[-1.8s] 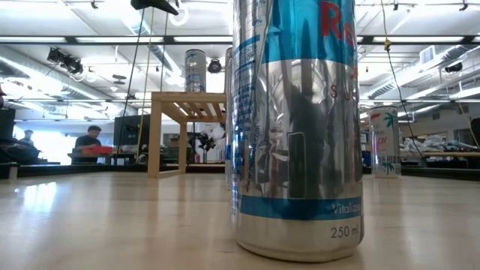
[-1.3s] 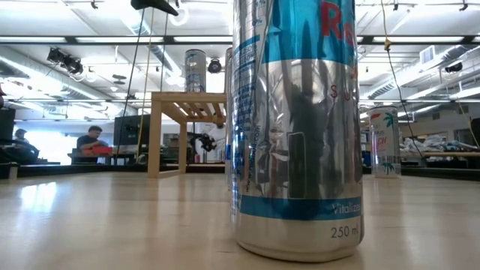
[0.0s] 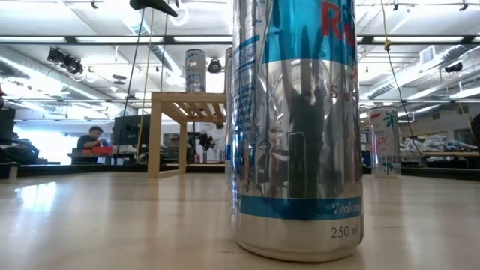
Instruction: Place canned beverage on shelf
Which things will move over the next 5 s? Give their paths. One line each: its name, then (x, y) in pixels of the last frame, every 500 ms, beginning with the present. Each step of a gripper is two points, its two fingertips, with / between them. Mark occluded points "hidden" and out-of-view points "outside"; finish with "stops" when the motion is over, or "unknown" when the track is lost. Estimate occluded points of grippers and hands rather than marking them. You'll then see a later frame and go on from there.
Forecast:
robot's left gripper: (176, 15)/outside (176, 15)/outside (176, 15)/outside (176, 15)/outside (176, 15)/outside (176, 15)/outside (167, 20)/outside (172, 18)/outside (178, 29)/outside stops
robot's right gripper: outside outside outside outside outside outside/(395, 23) (345, 16)/(330, 33) (328, 51)/(322, 59) (309, 63)/(306, 70) (312, 66)/(309, 73) (313, 69)/(310, 77)

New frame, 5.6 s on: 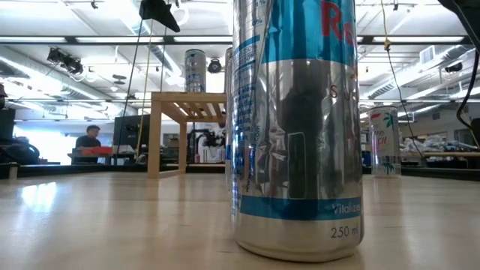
robot's left gripper: (177, 30)/(189, 1) (177, 30)/(189, 1) (177, 31)/(189, 1) (178, 30)/(187, 1) (167, 37)/(177, 15) (166, 38)/(175, 16) (169, 37)/(177, 15) stops
robot's right gripper: (311, 69)/(307, 78) (306, 70)/(303, 76) (297, 47)/(301, 55) (302, 41)/(312, 48) (312, 32)/(324, 39) (310, 52)/(325, 59) (305, 61)/(322, 64) (303, 73)/(321, 75) (305, 75)/(316, 75) (304, 73)/(310, 77) (306, 73)/(309, 76)

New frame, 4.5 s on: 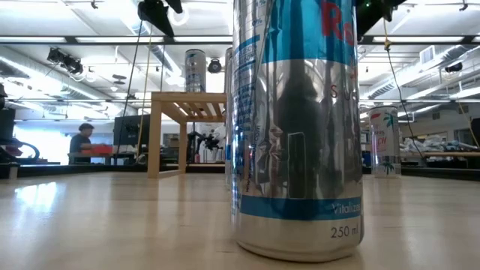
robot's left gripper: (172, 36)/(180, 14) (172, 36)/(180, 14) (172, 36)/(180, 13) (172, 36)/(179, 14) (172, 36)/(179, 14) (191, 26)/(201, 1) (152, 37)/(166, 13) (134, 22)/outside (122, 5)/outside (106, 2)/outside (54, 42)/(36, 6)
robot's right gripper: (304, 73)/(310, 77) (306, 73)/(309, 76) (308, 71)/(310, 75) (308, 72)/(312, 76) (309, 60)/(314, 64) (315, 29)/(320, 41) (325, 5)/(319, 28) (331, 1)/(323, 27) (325, 15)/(314, 45) outside/(310, 16) outside/(308, 14)

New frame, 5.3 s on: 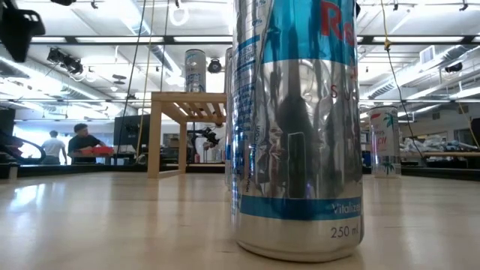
robot's left gripper: (21, 60)/outside (17, 62)/outside (3, 43)/outside outside outside outside outside outside outside outside outside
robot's right gripper: outside/(306, 10) outside/(305, 7) outside/(305, 8) outside/(297, 15) stops

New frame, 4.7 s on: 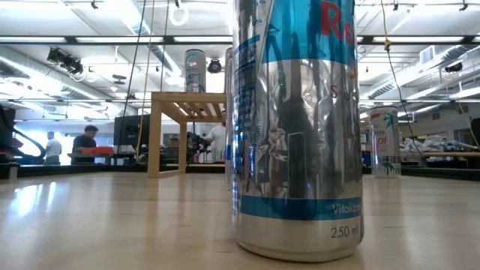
pink beverage can: hidden hidden (112, 11) (160, 12) (186, 10) (225, 2) hidden hidden hidden hidden hidden
robot's left gripper: outside outside (113, 28)/outside (161, 32)/outside (185, 25)/outside outside outside outside stops
robot's right gripper: outside/(296, 18) outside/(297, 12) outside/(282, 12) outside/(251, 22) outside/(246, 4) outside/(247, 4) outside/(248, 5) outside/(251, 4) outside/(252, 1) stops

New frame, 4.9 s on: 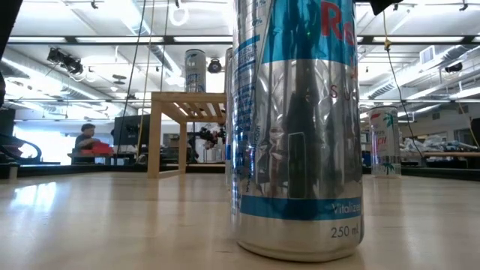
robot's left gripper: outside outside outside outside outside outside outside outside outside (266, 1)/outside outside
robot's right gripper: outside outside/(251, 2) outside/(251, 3) outside/(254, 8) outside/(256, 6) outside/(255, 6) outside/(255, 9) outside/(255, 7) outside/(255, 8) outside/(254, 16) outside

